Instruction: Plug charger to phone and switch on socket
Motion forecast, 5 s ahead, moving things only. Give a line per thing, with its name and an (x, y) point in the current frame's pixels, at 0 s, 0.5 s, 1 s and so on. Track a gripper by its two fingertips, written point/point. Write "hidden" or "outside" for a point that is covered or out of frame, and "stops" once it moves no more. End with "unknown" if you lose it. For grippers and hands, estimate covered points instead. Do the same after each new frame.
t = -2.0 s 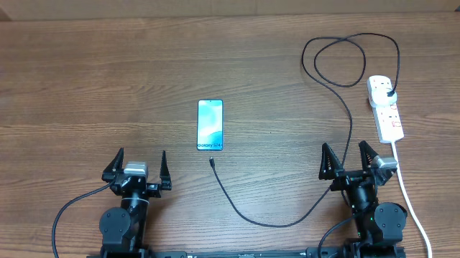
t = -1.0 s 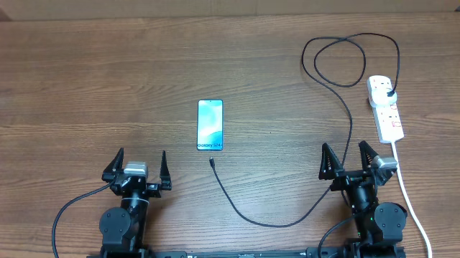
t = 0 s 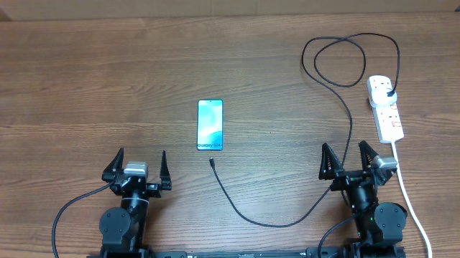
robot's left gripper: (124, 150)/(163, 152) (124, 150)/(163, 152) (124, 150)/(163, 152) (124, 150)/(163, 152) (124, 150)/(163, 152) (124, 150)/(163, 152) (124, 150)/(163, 152) (124, 150)/(163, 152) (123, 150)/(163, 152) (125, 152)/(163, 153) (117, 135)/(161, 140)

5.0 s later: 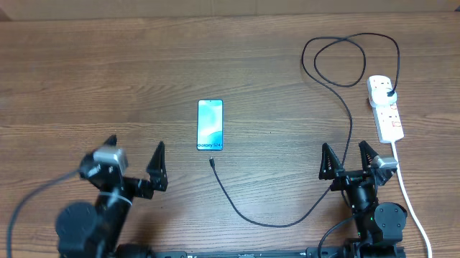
robot's left gripper: (117, 135)/(161, 140) (129, 102)/(171, 101) (164, 117)/(200, 112) (189, 126)/(221, 123) (191, 128)/(222, 126) (189, 121)/(220, 119) (198, 121)/(216, 119) (188, 126)/(219, 122) (188, 124)/(219, 120) (195, 121)/(226, 120) (195, 122)/(225, 120)

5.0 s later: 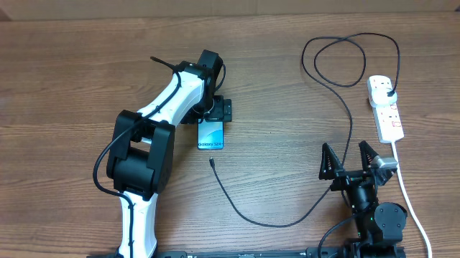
robot's left gripper: (195, 122)/(225, 120) (194, 122)/(225, 120) (191, 126)/(222, 123) (191, 125)/(222, 124) (192, 124)/(223, 124) (191, 125)/(222, 122) (191, 125)/(221, 122) (191, 125)/(220, 122) (195, 124)/(218, 122) (196, 126)/(219, 124) (207, 126)/(227, 119)

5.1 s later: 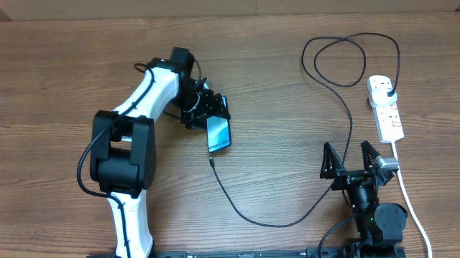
blue-screen Galaxy smartphone: (218, 124) (223, 120) (229, 120) (233, 124) (238, 129) (243, 134) (247, 138) (249, 139) (250, 137) stops
robot's left gripper: (209, 126)/(228, 117) (220, 122)/(233, 109) (225, 125)/(235, 109) (229, 130)/(239, 111) (238, 136)/(250, 120) (240, 138)/(254, 124) (240, 142)/(256, 129) (242, 141)/(258, 129) (243, 139)/(259, 128) (245, 138)/(260, 127) (244, 139)/(262, 125)
robot's right gripper: (328, 145)/(362, 143) (312, 154)/(341, 144) (331, 144)/(365, 138) (297, 146)/(320, 149) (272, 131)/(293, 136) (262, 144)/(285, 151) (246, 141)/(267, 147) (245, 148)/(259, 152) (246, 151)/(256, 154) (245, 153)/(253, 155) (252, 153)/(252, 153)

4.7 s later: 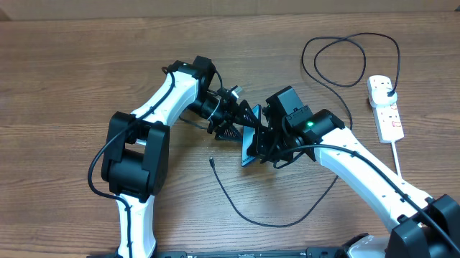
blue-screen Galaxy smartphone: (251, 135) (250, 132) (250, 132) (252, 125) (253, 99) (246, 81) (245, 72) (243, 69) (245, 55) (242, 52) (244, 48)
robot's left gripper: (245, 138)/(260, 127) (244, 138)/(264, 123) (240, 131)/(262, 119) (237, 110)/(249, 96) (237, 97)/(238, 86) (250, 85)/(251, 76) (252, 67)/(253, 63) (253, 58)/(253, 54) (257, 51)/(257, 47) (257, 47)/(257, 42) (257, 44)/(258, 39)
robot's right gripper: (249, 154)/(251, 154) (251, 151)/(251, 151) (252, 150)/(252, 150) (249, 142)/(249, 142) (255, 115)/(255, 115) (250, 103)/(250, 103) (249, 97)/(249, 97) (246, 93)/(246, 93) (245, 82)/(245, 82) (242, 77)/(242, 77) (242, 72)/(243, 72)

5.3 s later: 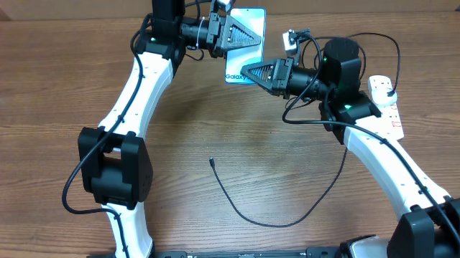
blue-screen Galaxy smartphone: (245, 45) (246, 45) (246, 45) (246, 45) (243, 42) (240, 69) (231, 114) (236, 137) (248, 149) (255, 148) (259, 143)
robot's left gripper: (258, 44)/(258, 39) (257, 45)/(258, 38) (257, 44)/(257, 38) (257, 43)/(257, 39) (256, 41)/(256, 41) (251, 63)/(251, 62) (235, 119)/(235, 119) (248, 144)/(248, 143) (258, 150)/(258, 149) (267, 145)/(267, 145) (269, 143)/(269, 143)
robot's right gripper: (245, 72)/(245, 72) (246, 71)/(246, 71) (246, 71)/(246, 71) (247, 70)/(247, 70) (250, 64)/(259, 74) (276, 82)/(291, 100) (321, 103)/(345, 126) (326, 104)/(351, 127) stops

